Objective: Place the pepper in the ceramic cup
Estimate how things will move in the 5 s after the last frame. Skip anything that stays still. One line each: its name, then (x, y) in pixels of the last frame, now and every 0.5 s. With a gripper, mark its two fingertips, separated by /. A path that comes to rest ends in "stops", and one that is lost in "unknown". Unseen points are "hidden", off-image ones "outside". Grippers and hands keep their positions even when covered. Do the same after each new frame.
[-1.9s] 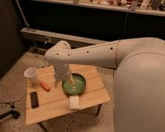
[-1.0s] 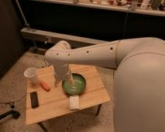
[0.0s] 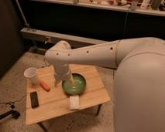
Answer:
robot's right gripper: (57, 87)/(73, 85) (57, 87)/(73, 85) (57, 87)/(73, 85) (57, 87)/(73, 85) (53, 86)/(69, 83) (44, 89)/(59, 81) (35, 88)/(47, 77) (33, 81)/(45, 71) (36, 81)/(47, 71) (40, 82)/(51, 73) (42, 87)/(53, 78)

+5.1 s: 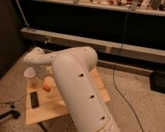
robot's right gripper: (42, 88)/(52, 79) (41, 93)/(51, 83) (37, 94)/(47, 84) (38, 92)/(46, 81) (39, 90)/(48, 80) (41, 91)/(50, 81) (41, 93)/(50, 83) (42, 93)/(51, 84) (42, 93)/(51, 84) (43, 92)/(51, 84) (45, 91)/(51, 85)

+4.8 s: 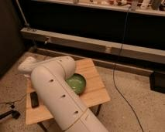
robot's right gripper: (44, 91)/(51, 85) (45, 91)/(51, 84) (44, 84)/(48, 81) (45, 79)/(48, 76) (39, 75)/(43, 71) (34, 71)/(37, 67) (26, 72)/(29, 67) (25, 75)/(28, 70) (27, 75)/(29, 71) (31, 76)/(33, 71) (33, 77)/(36, 72)

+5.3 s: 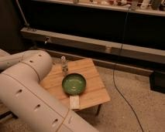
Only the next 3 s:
robot's right gripper: (34, 78)/(36, 73) (32, 81)/(37, 71) (28, 82)/(36, 66) (28, 81)/(35, 66) (28, 80)/(36, 65) (31, 80)/(40, 66) (33, 80)/(44, 67)

